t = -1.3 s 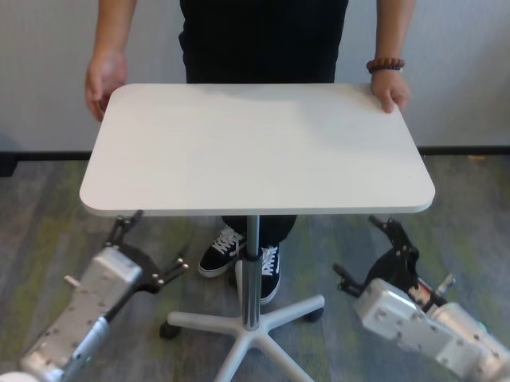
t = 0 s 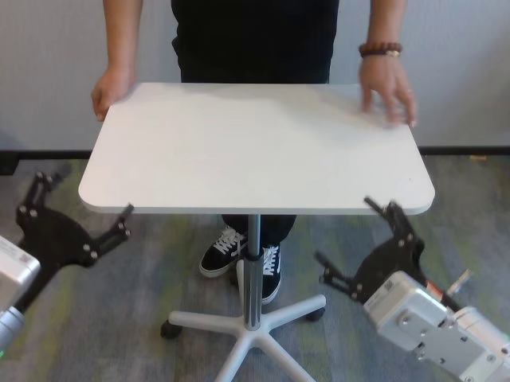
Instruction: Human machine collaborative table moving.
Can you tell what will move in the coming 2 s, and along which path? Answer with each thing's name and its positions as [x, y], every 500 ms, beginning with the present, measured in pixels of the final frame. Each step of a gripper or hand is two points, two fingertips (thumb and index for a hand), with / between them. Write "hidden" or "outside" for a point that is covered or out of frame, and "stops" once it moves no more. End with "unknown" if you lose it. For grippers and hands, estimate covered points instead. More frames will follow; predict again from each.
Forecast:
left gripper: [68, 166]/[131, 206] [67, 187]/[127, 226] [70, 195]/[128, 234] stops
right gripper: [316, 254]/[366, 199] [307, 258]/[354, 204] [303, 264]/[349, 209] stops
hand on the right: [366, 111]/[394, 124] [352, 109]/[387, 127] [337, 103]/[387, 126] [330, 103]/[387, 125] [327, 105]/[387, 124]

